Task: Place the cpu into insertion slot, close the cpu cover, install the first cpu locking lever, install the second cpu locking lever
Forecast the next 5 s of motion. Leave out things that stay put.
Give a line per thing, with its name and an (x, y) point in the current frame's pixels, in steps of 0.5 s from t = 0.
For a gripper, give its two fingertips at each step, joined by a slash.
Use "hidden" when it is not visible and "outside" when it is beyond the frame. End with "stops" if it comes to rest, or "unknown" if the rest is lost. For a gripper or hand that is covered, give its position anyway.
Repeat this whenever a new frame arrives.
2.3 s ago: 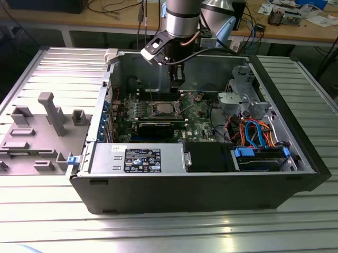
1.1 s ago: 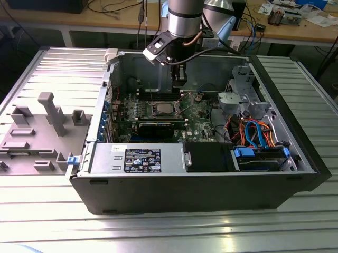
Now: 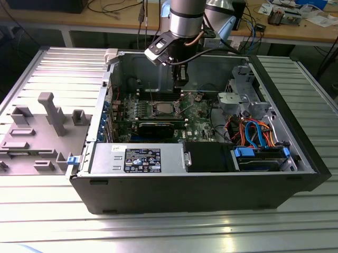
gripper: (176, 93)/(176, 93) (177, 93)/(177, 93) (177, 93)/(177, 93) (178, 93)/(178, 93) (179, 93)/(179, 93) (180, 93)/(180, 93) (181, 93)/(181, 93) (184, 93)/(184, 93) stops

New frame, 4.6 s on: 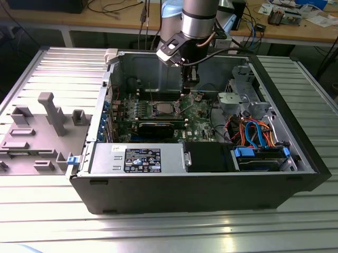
gripper: (185, 93)/(185, 93) (186, 93)/(186, 93) (186, 93)/(186, 93) (187, 93)/(187, 93) (187, 93)/(187, 93) (188, 93)/(188, 93) (188, 93)/(188, 93) (188, 93)/(188, 93) (190, 94)/(190, 94) (198, 100)/(198, 100) (196, 100)/(196, 100)

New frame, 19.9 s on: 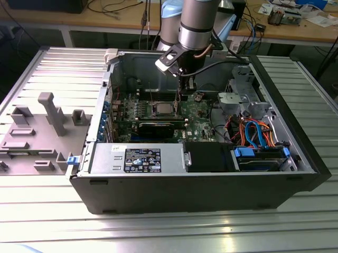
metal CPU cover frame: (177, 101) (177, 101) (176, 101) (168, 106) (164, 109) stops
gripper: (183, 100)/(183, 100) (183, 100)/(183, 100) (182, 100)/(182, 100) (181, 100)/(181, 100) (179, 101)/(179, 100) (176, 101)/(176, 101) (175, 101)/(174, 101) (173, 101)/(173, 101) (168, 102)/(168, 102) (163, 104)/(163, 103) (159, 106)/(159, 106)

